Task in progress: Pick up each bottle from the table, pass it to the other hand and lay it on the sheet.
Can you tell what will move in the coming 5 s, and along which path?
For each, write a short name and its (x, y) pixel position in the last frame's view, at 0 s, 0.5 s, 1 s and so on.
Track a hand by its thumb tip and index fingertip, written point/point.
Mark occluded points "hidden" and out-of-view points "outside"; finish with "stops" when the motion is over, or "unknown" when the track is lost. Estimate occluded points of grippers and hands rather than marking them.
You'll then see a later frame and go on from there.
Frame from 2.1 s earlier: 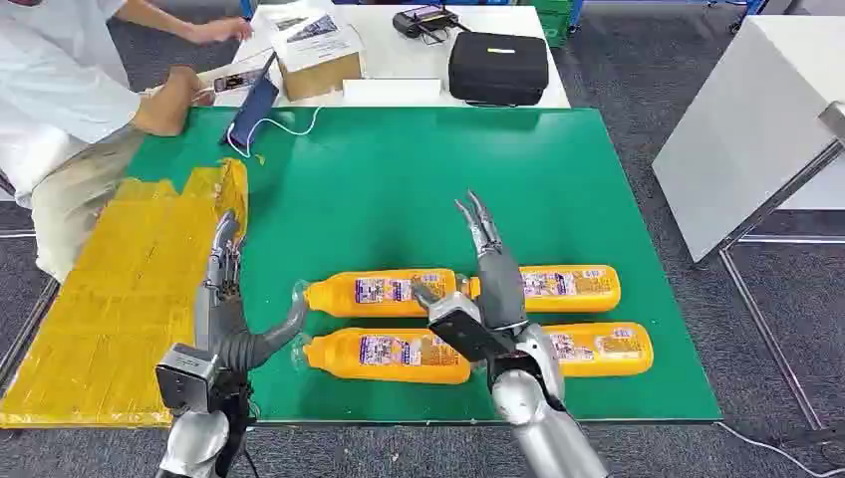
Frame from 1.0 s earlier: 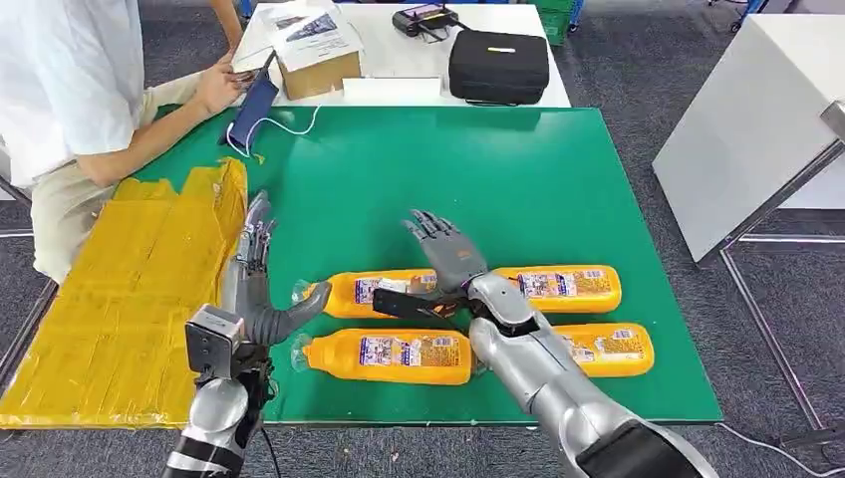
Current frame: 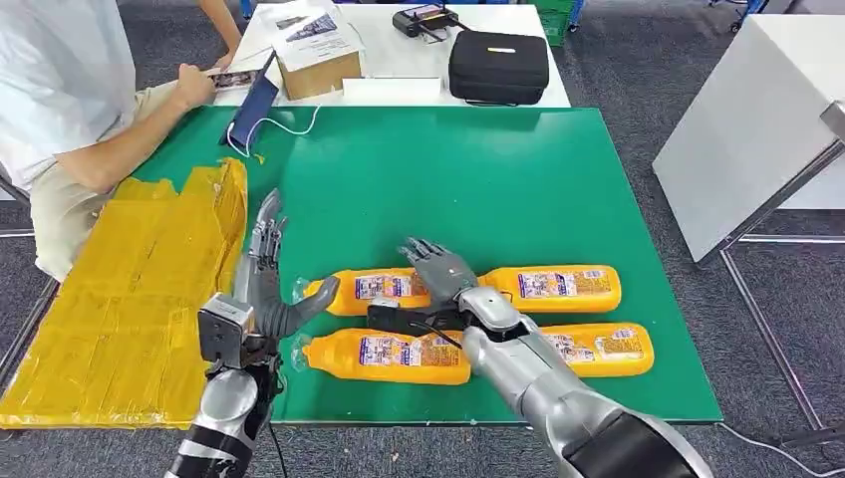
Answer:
orange detergent bottle: (380, 292) (381, 289) (383, 283) (384, 276) (416, 189) (453, 177) (359, 224) (343, 238) (332, 245) (325, 244) (273, 253)
left robot hand: (335, 279)/(276, 189) (342, 277)/(280, 186) (344, 276)/(281, 185) (345, 275)/(281, 185) (353, 280)/(291, 190) (361, 284)/(301, 194) (375, 288)/(321, 202) (371, 284)/(326, 193) (364, 273)/(335, 194) (363, 264)/(327, 193) (312, 271)/(283, 206)
right robot hand: (405, 312)/(399, 248) (414, 313)/(414, 258) (420, 310)/(420, 255) (425, 306)/(426, 252) (444, 247)/(473, 189) (452, 250)/(497, 196) (383, 296)/(408, 230) (371, 308)/(393, 239) (363, 313)/(385, 244) (364, 313)/(389, 226) (380, 301)/(419, 202)
human hand on the left: (206, 74)/(215, 83) (218, 74)/(230, 83) (214, 73)/(225, 82) (209, 73)/(219, 82) (211, 74)/(222, 83) (128, 5)/(141, 0) (123, 7)/(137, 0) stops

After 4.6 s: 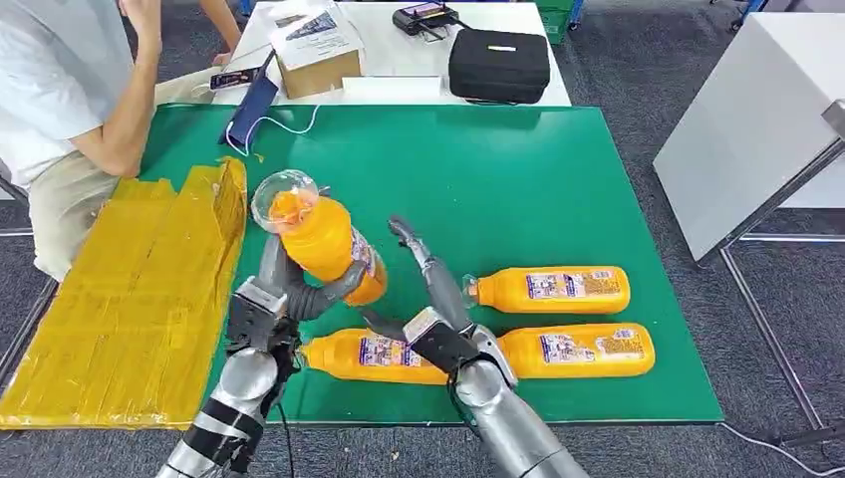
orange detergent bottle: (323, 243) (261, 255) (198, 267) (149, 279) (160, 287) (178, 285) stops
orange detergent bottle: (385, 357) (385, 357) (385, 357) (385, 357) (385, 357) (385, 357) (385, 357) (385, 357) (387, 351) (390, 341) (396, 326)
left robot hand: (363, 263)/(325, 193) (299, 274)/(273, 209) (236, 284)/(221, 225) (186, 296)/(181, 240) (198, 307)/(192, 247) (222, 305)/(209, 234) (238, 287)/(204, 216) (238, 257)/(137, 194) (259, 263)/(178, 196) (279, 270)/(219, 201) (277, 276)/(216, 207)
right robot hand: (364, 313)/(391, 221) (384, 298)/(427, 197) (404, 283)/(463, 173) (420, 269)/(491, 154) (418, 263)/(489, 151) (415, 261)/(485, 148) (405, 280)/(461, 171) (363, 347)/(357, 252) (374, 363)/(357, 280) (389, 373)/(368, 298) (413, 364)/(390, 294)
human hand on the left: (124, 11)/(137, 0) (124, 11)/(137, 0) (124, 11)/(137, 0) (124, 11)/(138, 0) (126, 11)/(139, 0) (128, 11)/(141, 0) (128, 11)/(141, 0) (125, 11)/(139, 0) (165, 33)/(182, 30) (206, 90)/(219, 101) (206, 235)/(188, 269)

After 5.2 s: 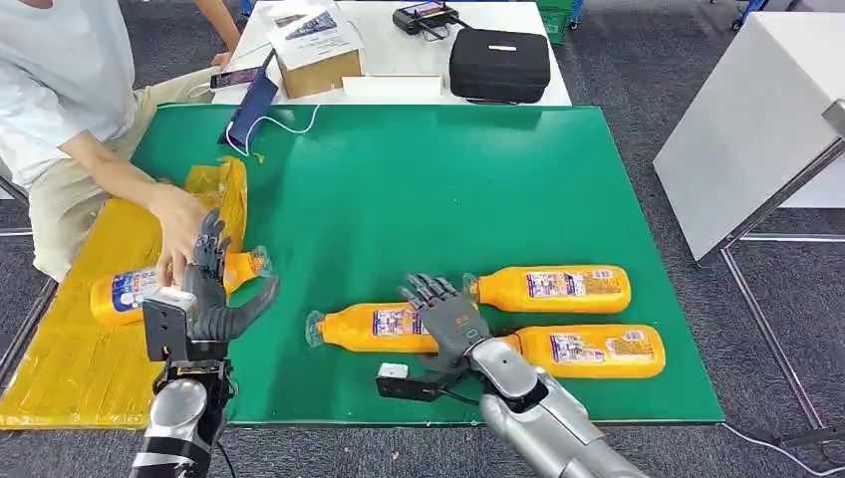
orange detergent bottle: (178, 287) (166, 218) (242, 55) (261, 72) (281, 89) (293, 99) stops
orange detergent bottle: (396, 326) (396, 325) (399, 316) (417, 277) (435, 238) (419, 230) (352, 266) (334, 275) (325, 280) (325, 280) (330, 273)
left robot hand: (276, 277)/(215, 209) (279, 279)/(216, 210) (280, 276)/(218, 206) (293, 279)/(235, 205) (305, 282)/(252, 205) (322, 288)/(278, 204) (345, 299)/(317, 204) (348, 298)/(324, 202) (343, 294)/(322, 203) (342, 290)/(329, 227) (352, 286)/(334, 223)
right robot hand: (421, 359)/(401, 289) (430, 357)/(411, 288) (425, 349)/(411, 290) (434, 320)/(441, 260) (443, 291)/(472, 230) (428, 287)/(463, 223) (376, 321)/(396, 253) (363, 329)/(378, 260) (355, 335)/(368, 264) (354, 337)/(366, 265) (345, 344)/(362, 257)
human hand on the left: (199, 251)/(180, 283) (178, 158)/(186, 195) (193, 16)/(216, 13) (222, 37)/(246, 37) (252, 59)/(276, 61) (253, 70)/(274, 79) (213, 67)/(223, 88) (209, 70)/(218, 94) (209, 69)/(218, 95) (209, 69)/(218, 94) (212, 69)/(226, 93)

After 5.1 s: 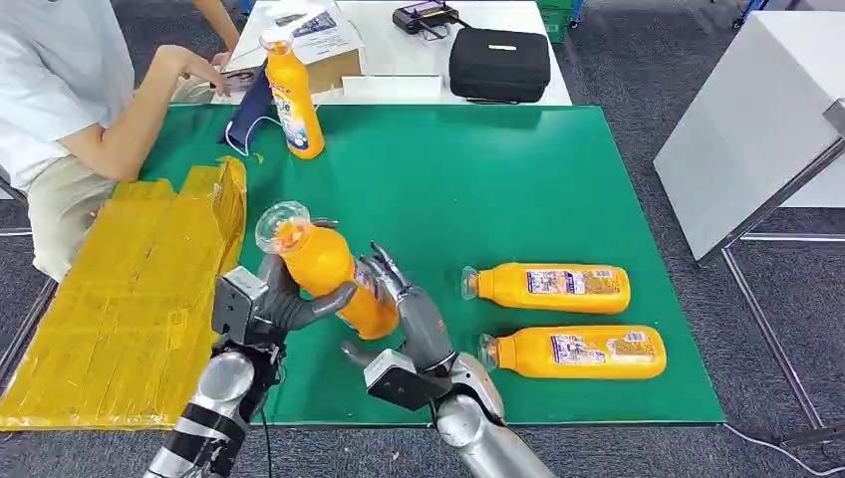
orange detergent bottle: (331, 272) (235, 219) (185, 238) (178, 259) (198, 261) (197, 265) (195, 268) (184, 231) (183, 182) (230, 91) (266, 107)
left robot hand: (354, 285)/(335, 222) (271, 240)/(259, 177) (231, 256)/(228, 198) (222, 277)/(226, 223) (238, 287)/(227, 226) (255, 277)/(222, 210) (272, 267)/(218, 194) (283, 298)/(233, 215) (296, 323)/(249, 231) (317, 326)/(275, 229) (325, 324)/(285, 226)
right robot hand: (343, 346)/(362, 255) (380, 304)/(444, 198) (397, 288)/(478, 181) (399, 288)/(478, 180) (393, 294)/(470, 184) (397, 296)/(468, 189) (400, 298)/(466, 194) (459, 307)/(498, 212) (509, 315)/(527, 230) (527, 317)/(542, 242) (539, 316)/(551, 247)
human hand on the left: (213, 69)/(227, 92) (211, 70)/(224, 96) (211, 70)/(224, 98) (214, 71)/(231, 99) (211, 71)/(224, 99) (142, 52)/(170, 75) (73, 32)/(116, 50) (132, 101)/(154, 132) (185, 142)/(192, 178) (212, 68)/(234, 79) (246, 77)/(275, 87)

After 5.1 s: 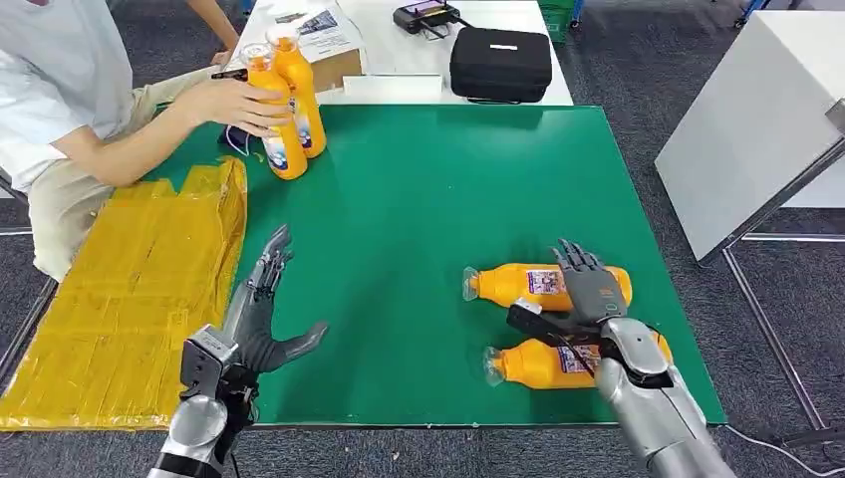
orange detergent bottle: (549, 288) (555, 279) (546, 257) (490, 236) (417, 243) (362, 267) (354, 268) (325, 262) (282, 251) (239, 241) (221, 244)
left robot hand: (326, 324)/(287, 226) (329, 325)/(291, 227) (334, 324)/(296, 227) (350, 318)/(316, 221) (375, 315)/(348, 211) (385, 310)/(359, 209) (377, 304)/(364, 212) (351, 293)/(346, 212) (312, 281)/(312, 208) (274, 268)/(279, 204) (254, 272)/(259, 211)
right robot hand: (541, 316)/(552, 248) (557, 306)/(568, 250) (558, 291)/(570, 238) (508, 279)/(522, 216) (429, 289)/(452, 224) (383, 322)/(399, 248) (369, 326)/(388, 255) (375, 320)/(406, 244) (396, 306)/(443, 221) (416, 293)/(480, 198) (420, 290)/(488, 189)
human hand on the left: (253, 83)/(283, 94) (196, 46)/(226, 45) (169, 35)/(193, 40) (206, 70)/(223, 97) (214, 73)/(233, 100) (214, 73)/(232, 99) (215, 74)/(233, 98) (214, 73)/(232, 97) stops

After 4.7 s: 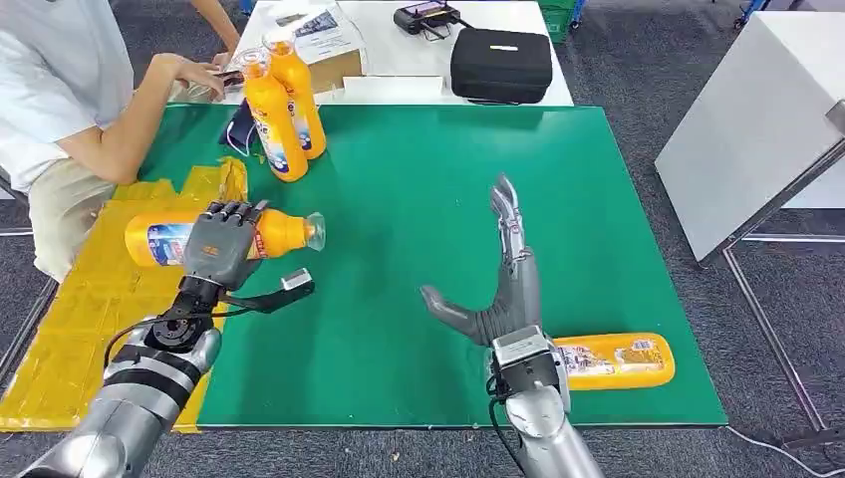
orange detergent bottle: (222, 236) (221, 249) (219, 262) (219, 264) (220, 263) (220, 263) (220, 263) (220, 263) (220, 263) (190, 223) (153, 172)
orange detergent bottle: (582, 363) (582, 363) (582, 363) (582, 363) (582, 363) (582, 363) (582, 363) (585, 359) (592, 349) stops
left robot hand: (259, 263)/(265, 202) (250, 278)/(255, 217) (242, 294)/(245, 232) (248, 300)/(236, 236) (269, 299)/(227, 228) (292, 311)/(239, 232) (319, 336)/(279, 247) (338, 345)/(304, 251) stops
right robot hand: (424, 288)/(495, 189) (417, 292)/(483, 189) (409, 296)/(471, 190) (408, 298)/(465, 193) (424, 327)/(449, 234) (450, 360)/(449, 276) (496, 387)/(487, 307) (542, 389)/(534, 311) (566, 381)/(567, 303) (582, 379)/(586, 302) (596, 379)/(602, 303)
human hand on the left: (209, 71)/(224, 94) (210, 73)/(227, 94) (212, 74)/(229, 95) (213, 73)/(228, 96) (214, 73)/(233, 96) (214, 72)/(232, 96) (214, 71)/(231, 93) (217, 68)/(236, 85) (212, 64)/(231, 71) (190, 91)/(214, 99) (164, 126)/(193, 136)

